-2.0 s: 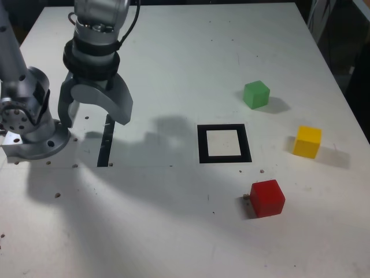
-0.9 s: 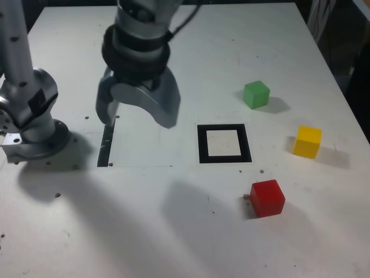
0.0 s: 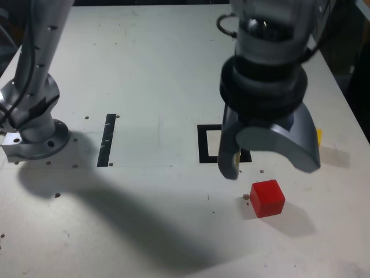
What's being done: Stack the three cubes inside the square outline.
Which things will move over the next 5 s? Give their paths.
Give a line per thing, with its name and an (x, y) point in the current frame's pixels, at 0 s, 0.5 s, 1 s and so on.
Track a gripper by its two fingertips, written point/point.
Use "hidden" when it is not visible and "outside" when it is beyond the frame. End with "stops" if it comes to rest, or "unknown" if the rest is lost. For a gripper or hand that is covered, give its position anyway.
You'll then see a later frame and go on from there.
red cube: (267, 199) (267, 199) (267, 199) (265, 197) (259, 194) (245, 177) (226, 152) (213, 132) (221, 136) (225, 137) (225, 138)
gripper: (304, 171)/(237, 163) (291, 199)/(234, 189) (290, 207)/(239, 198) (278, 208)/(245, 203) (265, 206)/(249, 203) (237, 161)/(223, 156) (200, 125)/(186, 122) (217, 140)/(204, 138) (226, 141)/(211, 139) (256, 147)/(212, 142) (252, 107)/(200, 98)

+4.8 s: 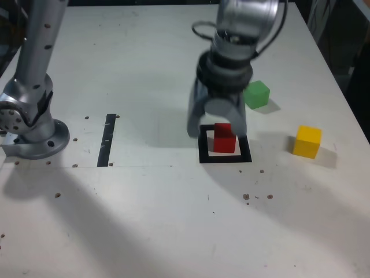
yellow cube: (307, 142) (307, 142) (307, 142) (307, 142) (306, 142) (304, 140) (281, 115) (248, 104) (230, 109) (229, 120) (227, 124)
gripper: (246, 140)/(199, 132) (282, 104)/(228, 89) (345, 131)/(290, 117) (329, 157)/(290, 143) (312, 153)/(292, 145) (308, 153)/(293, 147) (282, 123)/(266, 119) (240, 103)/(222, 102) (235, 119)/(218, 118) (232, 130)/(216, 130) (230, 139)/(215, 137)

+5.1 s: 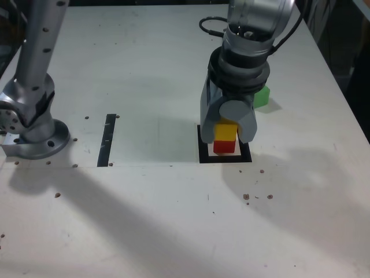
green cube: (256, 95) (256, 95) (256, 95) (256, 95) (256, 95) (256, 95) (256, 95) (257, 95) (259, 94) (262, 65) (228, 75)
gripper: (231, 137)/(215, 136) (233, 135)/(217, 134) (253, 137)/(211, 133) (263, 109)/(209, 106) (282, 53)/(231, 50) (273, 75)/(236, 79) (267, 94)/(236, 97) (260, 101)/(242, 103) (257, 99)/(248, 100) (259, 71)/(251, 71) (228, 83)/(219, 82)

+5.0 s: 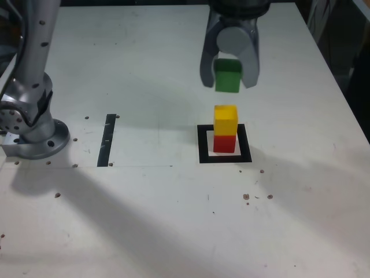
green cube: (228, 75) (219, 94) (222, 98) (224, 99) (226, 101) stops
gripper: (228, 83)/(219, 82) (218, 102)/(209, 100) (223, 104)/(212, 102) (225, 107)/(215, 106) (226, 107)/(216, 106) (226, 110)/(215, 109) (259, 114)/(214, 109) (259, 100)/(206, 96) (230, 65)/(172, 63) (193, 88)/(138, 87) (150, 127)/(101, 120)

